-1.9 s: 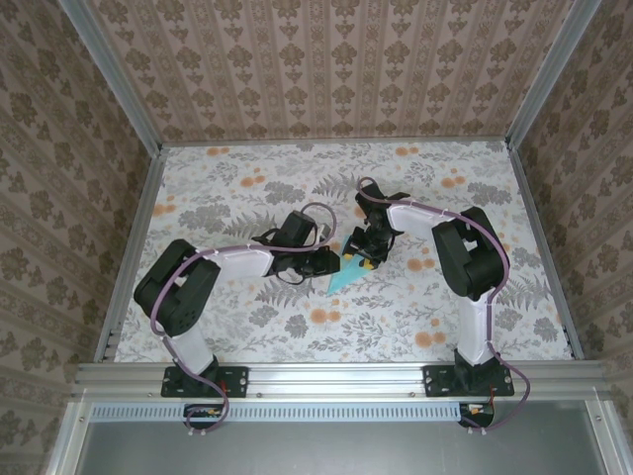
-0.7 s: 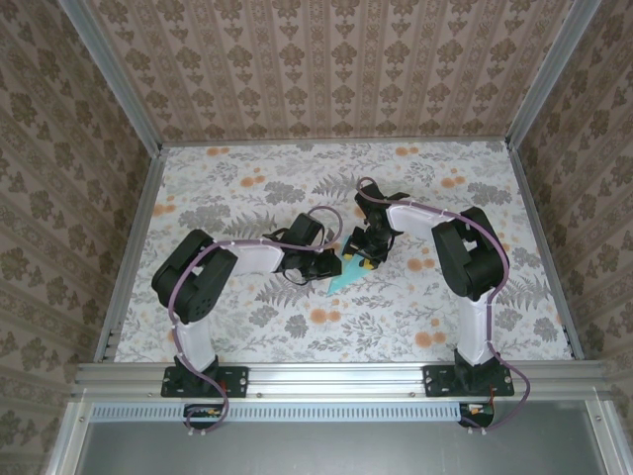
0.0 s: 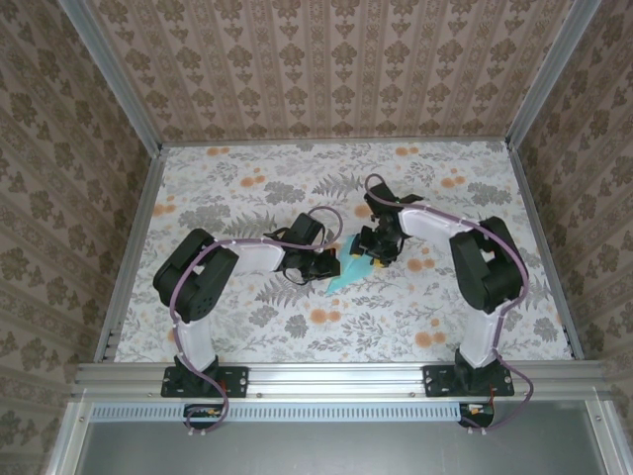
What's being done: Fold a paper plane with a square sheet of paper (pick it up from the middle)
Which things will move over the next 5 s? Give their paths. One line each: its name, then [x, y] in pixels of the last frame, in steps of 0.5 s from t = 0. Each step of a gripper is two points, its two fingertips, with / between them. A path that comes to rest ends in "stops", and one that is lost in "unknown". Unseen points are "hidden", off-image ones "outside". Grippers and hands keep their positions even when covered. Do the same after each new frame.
robot's left gripper: [338, 274]/[338, 274] [337, 274]/[337, 274] [337, 274]/[337, 274] [337, 274]/[337, 274] [337, 274]/[337, 274] [337, 275]/[337, 275] [336, 274]/[336, 274] [328, 271]/[328, 271] [327, 270]/[328, 270] [331, 269]/[336, 267] [325, 267]/[329, 265]
robot's right gripper: [356, 257]/[371, 263] [350, 260]/[353, 261] [343, 266]/[345, 266] [358, 249]/[359, 250] [347, 261]/[348, 262] [361, 251]/[362, 252] [381, 233]/[382, 234] [358, 246]/[359, 247] [350, 255]/[351, 256] stops

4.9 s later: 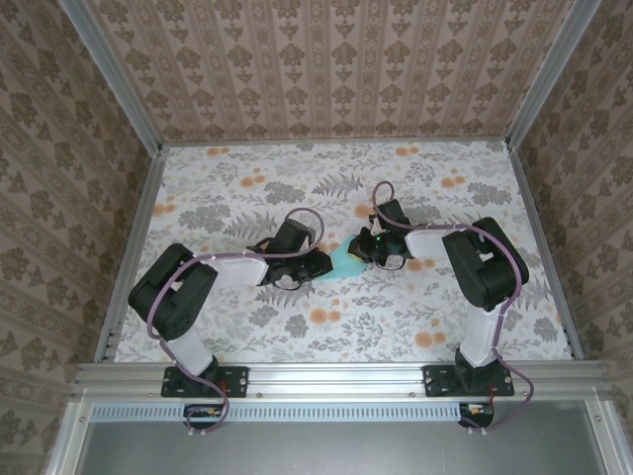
robot's left gripper: [325, 269]/[330, 267] [324, 269]/[327, 267] [320, 270]/[323, 269] [310, 274]/[312, 273] [320, 267]/[320, 267] [316, 276]/[316, 276] [306, 277]/[306, 277] [317, 260]/[317, 260] [320, 271]/[320, 271] stops
robot's right gripper: [349, 253]/[351, 254] [350, 253]/[351, 254] [350, 253]/[351, 254] [350, 254]/[351, 255] [350, 254]/[351, 255] [350, 254]/[351, 255] [350, 254]/[351, 255] [350, 254]/[351, 254] [350, 254]/[351, 254] [346, 256]/[347, 256] [331, 264]/[331, 264]

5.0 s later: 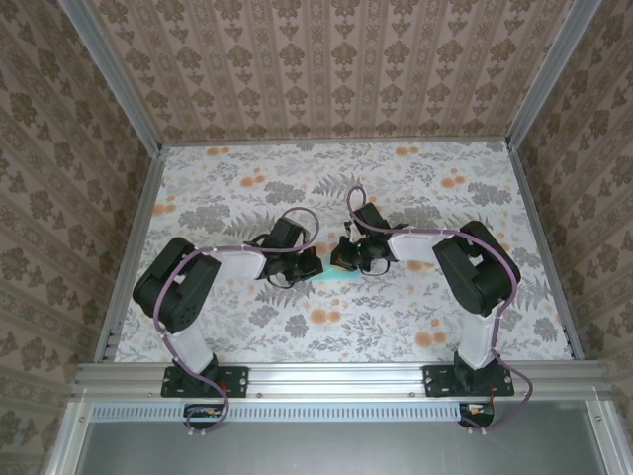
turquoise folded paper: [344, 261] [344, 261] [344, 261] [342, 262] [337, 262] [336, 263] [335, 263] [331, 251] [323, 231] [321, 230] [312, 231]
robot's left gripper: [320, 271]/[320, 271] [319, 271]/[319, 271] [319, 271]/[319, 271] [308, 255]/[322, 249] [254, 232]/[284, 223] [244, 241]/[272, 228] [246, 241]/[273, 228] [262, 241]/[285, 227] [300, 228]/[313, 221] [310, 224]/[314, 221] [309, 225]/[309, 225]
robot's right gripper: [331, 264]/[331, 264] [330, 267]/[330, 267] [369, 245]/[370, 246] [373, 240]/[382, 247] [346, 255]/[356, 263] [341, 251]/[349, 259] [337, 245]/[342, 250] [336, 235]/[337, 236] [321, 215]/[322, 216] [321, 214]/[322, 216] [326, 218]/[333, 226]

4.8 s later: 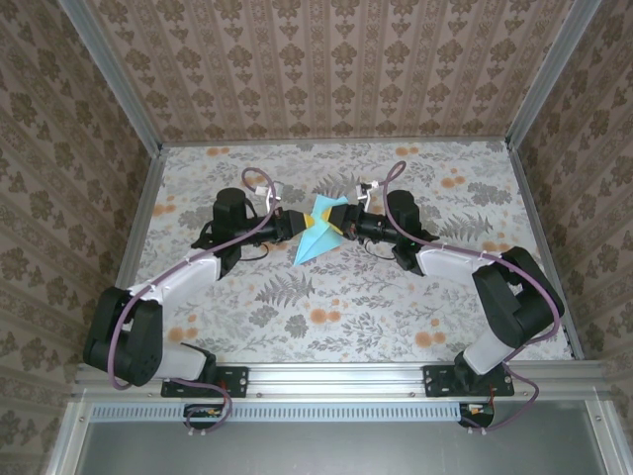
turquoise folded paper: [321, 230] [298, 233] [285, 238] [295, 247] [304, 249] [309, 251] [312, 253] [316, 255] [323, 256] [330, 256] [331, 256]
robot's left gripper: [312, 222]/[312, 221] [291, 227]/[292, 227] [279, 233]/[279, 233] [298, 238]/[306, 240] [293, 220]/[313, 218] [240, 241]/[265, 230] [238, 243]/[263, 230] [247, 242]/[270, 229] [280, 267]/[298, 254] [302, 270]/[315, 259] [315, 264]/[322, 257]
robot's right gripper: [323, 216]/[324, 218] [344, 217]/[362, 225] [366, 231]/[391, 239] [380, 231]/[405, 241] [371, 240]/[392, 247] [293, 259]/[307, 259] [299, 257]/[313, 258] [311, 262]/[323, 262] [331, 268]/[340, 268] [335, 264]/[342, 266] [337, 262]/[344, 266]

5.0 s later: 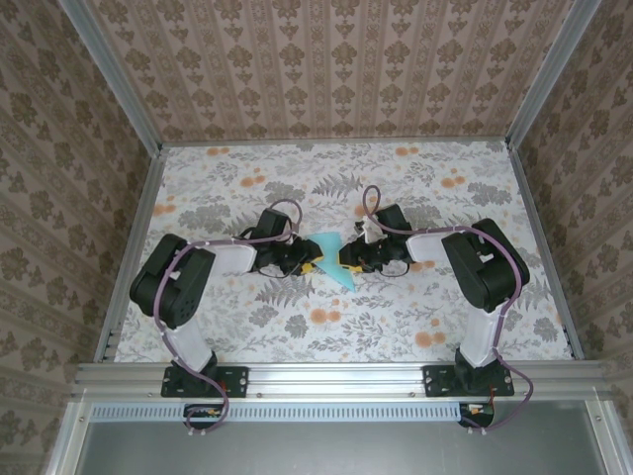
turquoise folded paper: [331, 256] [331, 256] [332, 256] [332, 255] [329, 257] [325, 259] [322, 260] [319, 262] stops
robot's left gripper: [315, 264]/[322, 257] [322, 260]/[322, 260] [324, 256]/[324, 256] [323, 258]/[323, 258] [323, 257]/[323, 257] [316, 257]/[322, 250] [290, 248]/[300, 236] [294, 261]/[302, 252] [304, 263]/[309, 257] [306, 262]/[311, 257] [311, 266]/[316, 262]
robot's right gripper: [337, 262]/[344, 266] [340, 261]/[350, 263] [334, 270]/[350, 261] [329, 280]/[340, 267] [331, 274]/[337, 266] [332, 271]/[334, 268] [328, 269]/[329, 269] [325, 271]/[325, 271] stops

